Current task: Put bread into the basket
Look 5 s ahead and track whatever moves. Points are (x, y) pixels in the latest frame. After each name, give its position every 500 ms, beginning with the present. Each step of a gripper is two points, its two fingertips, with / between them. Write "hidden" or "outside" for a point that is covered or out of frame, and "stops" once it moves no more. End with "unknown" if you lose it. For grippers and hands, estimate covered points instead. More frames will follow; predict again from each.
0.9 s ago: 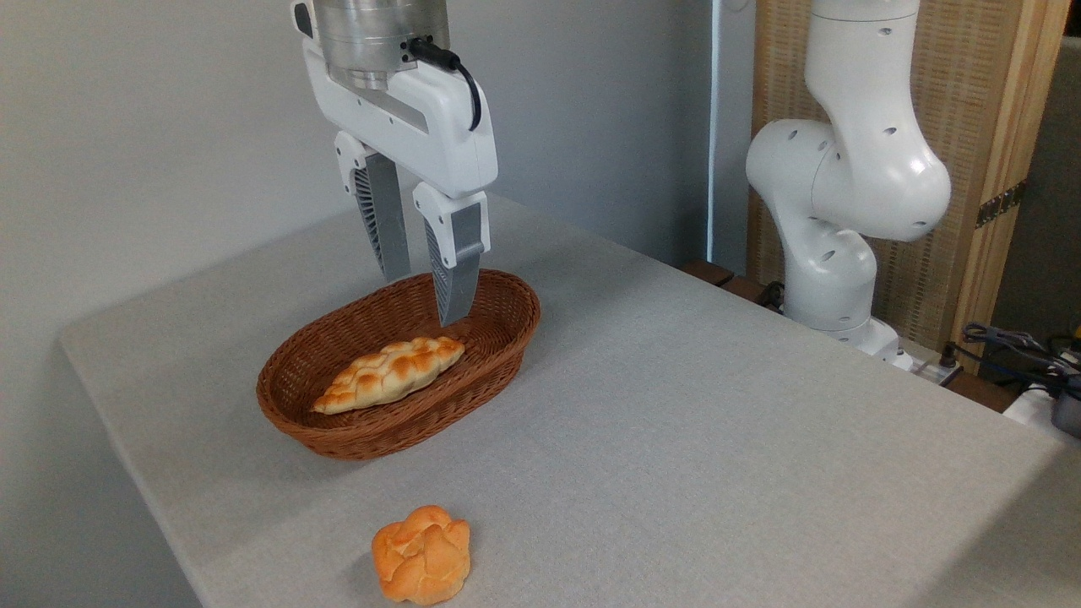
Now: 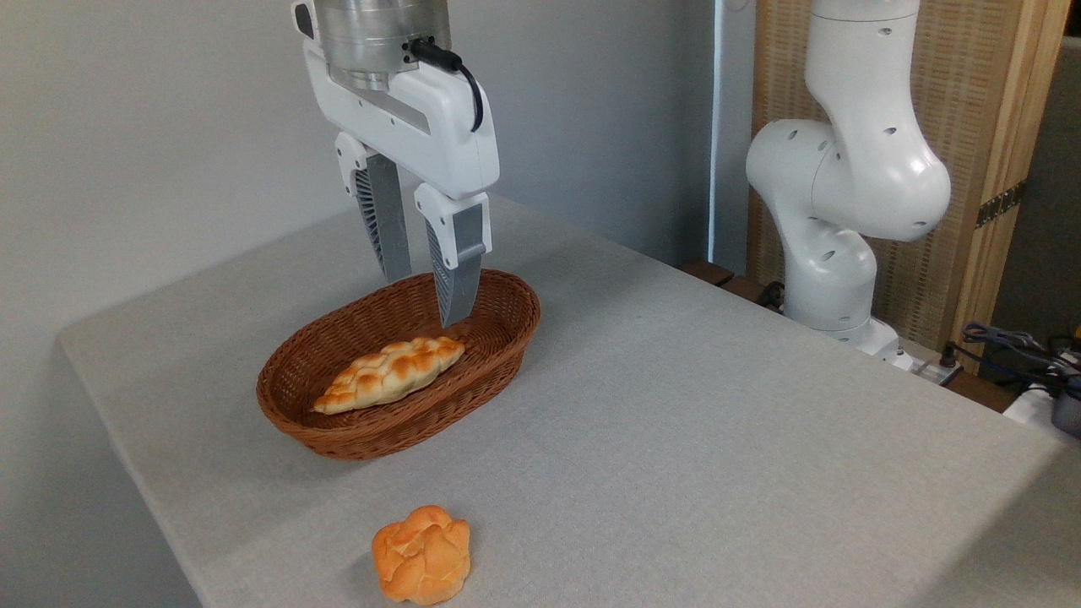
round orange bread roll: (421, 554) (421, 554) (421, 554) (421, 554) (421, 554) (421, 565) (421, 566) (412, 550) (403, 493) (403, 320) (417, 282)
white gripper with gray fingers: (399, 279)/(454, 324) (395, 297)/(456, 344) (380, 367)/(444, 416) (377, 439)/(437, 493) (385, 490)/(440, 548) (389, 532)/(441, 591) (396, 540)/(438, 600) (392, 527)/(425, 573) (386, 473)/(411, 506) (390, 303)/(409, 331) (412, 275)/(422, 292)

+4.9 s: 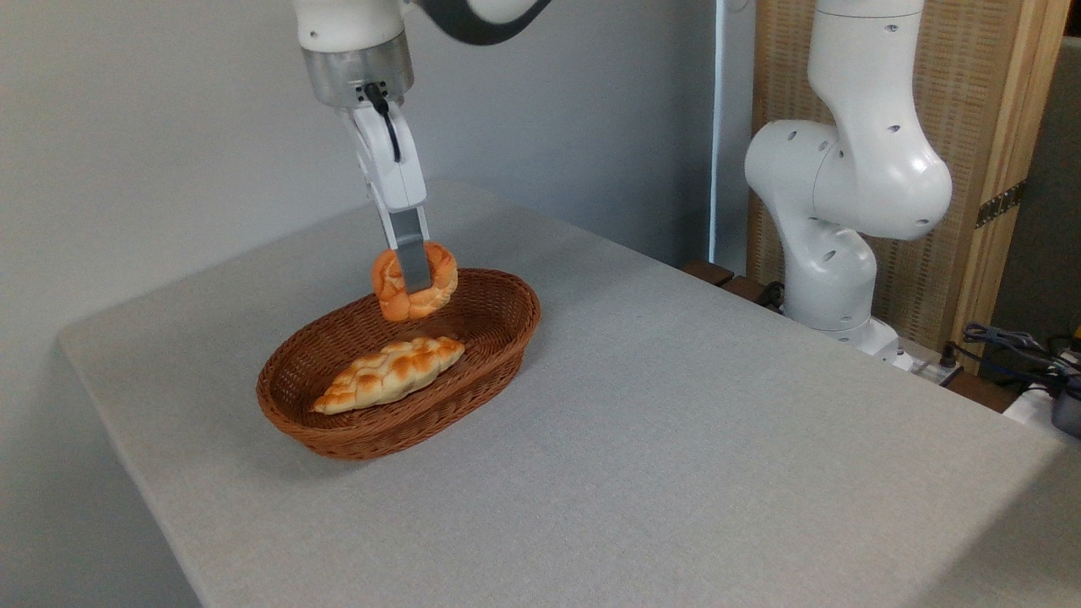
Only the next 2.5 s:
round orange bread roll: (414, 280) (431, 288) (448, 296) (451, 300) (461, 307) (471, 312)
white gripper with gray fingers: (409, 274)/(419, 291) (426, 281)/(437, 298) (444, 289)/(454, 306) (433, 269)/(447, 305) (401, 263)/(435, 303) (373, 262)/(426, 302)

